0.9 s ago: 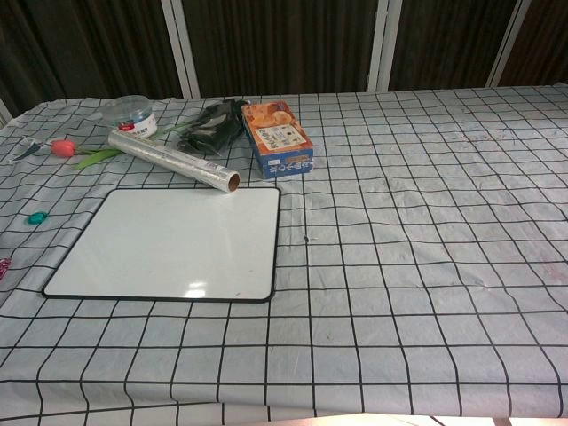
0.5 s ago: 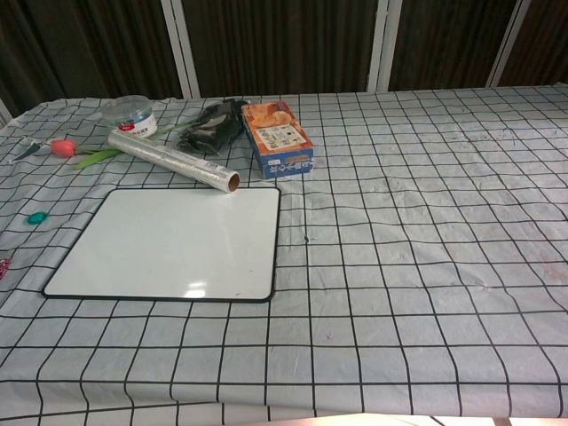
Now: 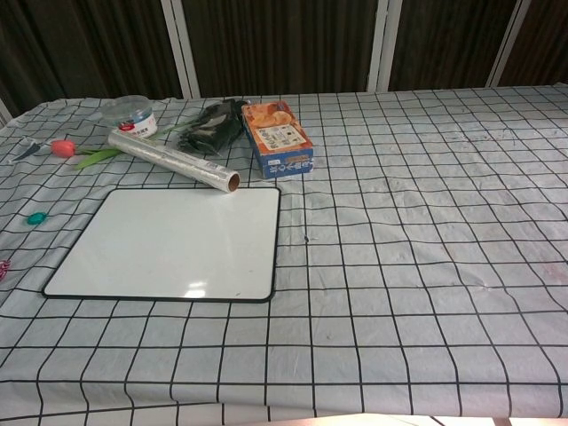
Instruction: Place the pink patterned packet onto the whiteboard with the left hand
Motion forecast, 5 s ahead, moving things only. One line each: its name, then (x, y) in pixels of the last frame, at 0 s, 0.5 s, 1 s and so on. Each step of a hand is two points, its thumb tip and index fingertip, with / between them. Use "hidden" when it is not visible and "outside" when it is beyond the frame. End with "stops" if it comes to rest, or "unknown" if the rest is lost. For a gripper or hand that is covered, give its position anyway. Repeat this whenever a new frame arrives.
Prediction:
pink patterned packet: (1, 270) (1, 233) (91, 218) (152, 219) (160, 229) stops
teal round magnet: (36, 218) (36, 218) (36, 218) (36, 218) (36, 218) (36, 218) (36, 218) (33, 221) (38, 212) (79, 192) (140, 195)
left robot hand: outside outside outside (136, 226)/(156, 189) (84, 215)/(102, 182) (34, 220)/(47, 199) (31, 230)/(42, 211) (34, 229)/(42, 214) (41, 218)/(47, 205) (80, 198)/(88, 185) (140, 202)/(150, 188)

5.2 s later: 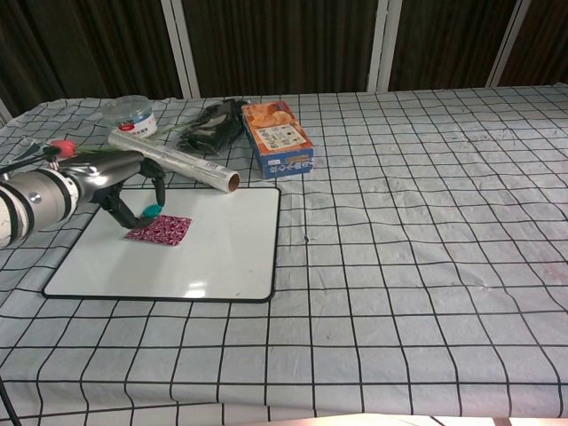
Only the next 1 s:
teal round magnet: (152, 211) (158, 229) (158, 229)
left robot hand: (152, 219)/(162, 205) (155, 233)/(170, 209) (76, 204)/(99, 135)

